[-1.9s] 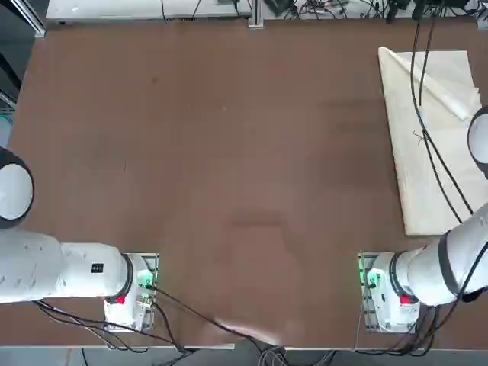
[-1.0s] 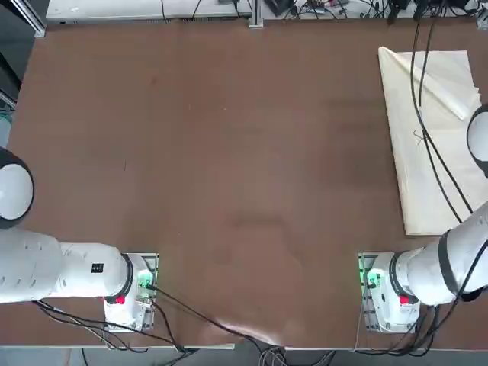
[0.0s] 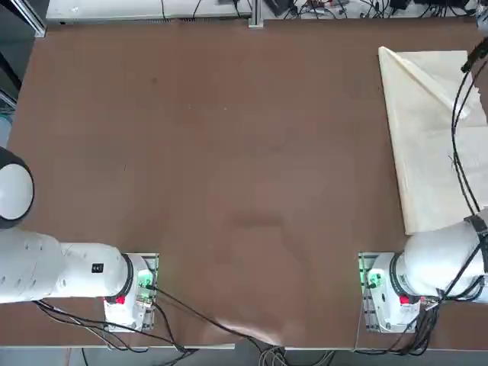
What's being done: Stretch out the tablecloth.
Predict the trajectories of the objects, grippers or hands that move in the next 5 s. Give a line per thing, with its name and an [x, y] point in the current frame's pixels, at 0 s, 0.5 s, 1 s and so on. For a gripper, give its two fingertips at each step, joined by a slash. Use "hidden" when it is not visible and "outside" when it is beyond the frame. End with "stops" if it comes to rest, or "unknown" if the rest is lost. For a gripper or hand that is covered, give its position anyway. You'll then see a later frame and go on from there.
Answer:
right gripper: [464, 71]/[480, 64] [464, 98]/[475, 96] [459, 111]/[467, 113] [461, 117]/[470, 120] [461, 118]/[470, 121] [455, 120]/[465, 124] [457, 116]/[465, 120] [454, 109]/[460, 113] [451, 103]/[454, 106] [438, 98]/[440, 101] [415, 94]/[417, 97]

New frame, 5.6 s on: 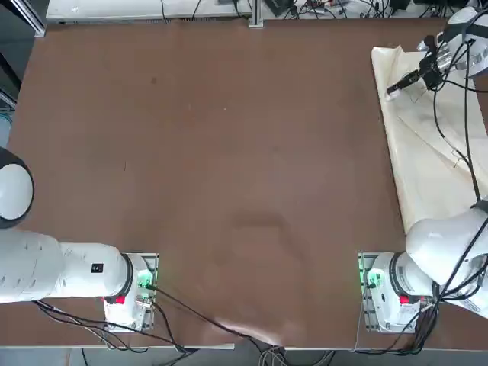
cream tablecloth: [436, 142] [432, 139] [428, 136] [423, 134] [420, 133] [419, 133] [419, 133] [417, 133] [411, 135] [407, 135] [405, 136]
right gripper: [387, 90]/[389, 92] [367, 88]/[369, 91] [347, 86]/[349, 89] [333, 81]/[334, 84] [329, 74]/[330, 77] [329, 67]/[330, 70] [330, 65]/[331, 68] [329, 63]/[330, 66] [319, 55]/[320, 59] [314, 51]/[314, 56] [310, 50]/[311, 55]

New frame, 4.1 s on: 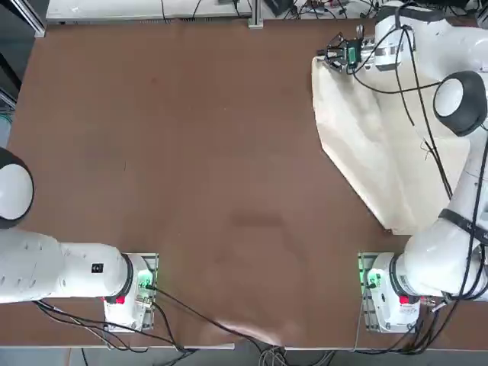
cream tablecloth: [409, 135] [407, 135] [404, 136] [402, 136] stops
right gripper: [316, 53]/[317, 57] [313, 51]/[313, 56] [310, 49]/[310, 54] [305, 49]/[305, 54] [301, 51]/[301, 56] [299, 50]/[299, 57] [297, 48]/[297, 57] [298, 44]/[298, 57] [305, 35]/[308, 58] [307, 43]/[318, 60] [305, 69]/[321, 77]

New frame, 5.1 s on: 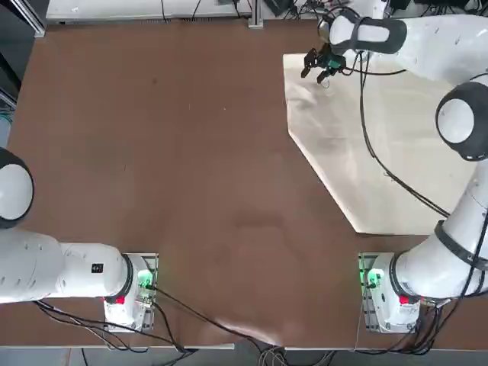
cream tablecloth: [398, 136] [398, 136] [398, 136] [398, 136] [398, 136] [398, 135] [399, 135] [401, 132] [407, 129] [411, 127] [413, 127]
right gripper: [302, 76]/[319, 82] [292, 107]/[309, 102] [294, 143]/[300, 137] [299, 151]/[304, 147] [303, 159]/[307, 156] [305, 157]/[308, 154] [307, 154]/[310, 153] [312, 137]/[315, 136] [332, 113]/[335, 113] [350, 100]/[353, 101] [356, 102]/[361, 101]

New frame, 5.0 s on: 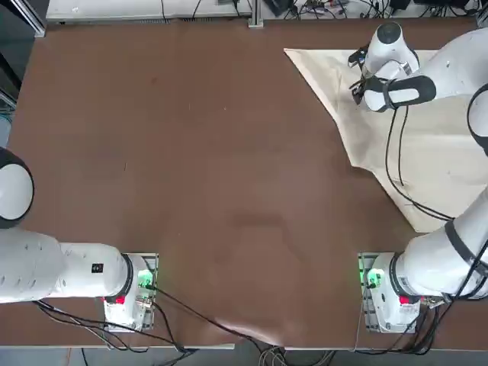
right gripper: [356, 102]/[361, 101] [351, 104]/[363, 101] [348, 109]/[365, 105] [346, 118]/[365, 116] [343, 119]/[363, 120] [339, 112]/[358, 116] [335, 105]/[354, 112] [334, 102]/[352, 109] [333, 99]/[351, 105] [335, 100]/[352, 106] [337, 101]/[354, 106]

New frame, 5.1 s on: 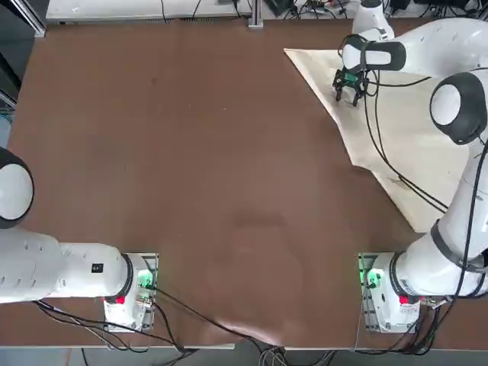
right gripper: [338, 101]/[355, 106] [344, 100]/[355, 106] [351, 100]/[357, 103] [359, 96]/[363, 99] [366, 94]/[371, 97] [374, 91]/[378, 95] [372, 92]/[379, 95] [369, 92]/[380, 94] [365, 88]/[380, 87] [358, 84]/[377, 81] [348, 90]/[367, 84]

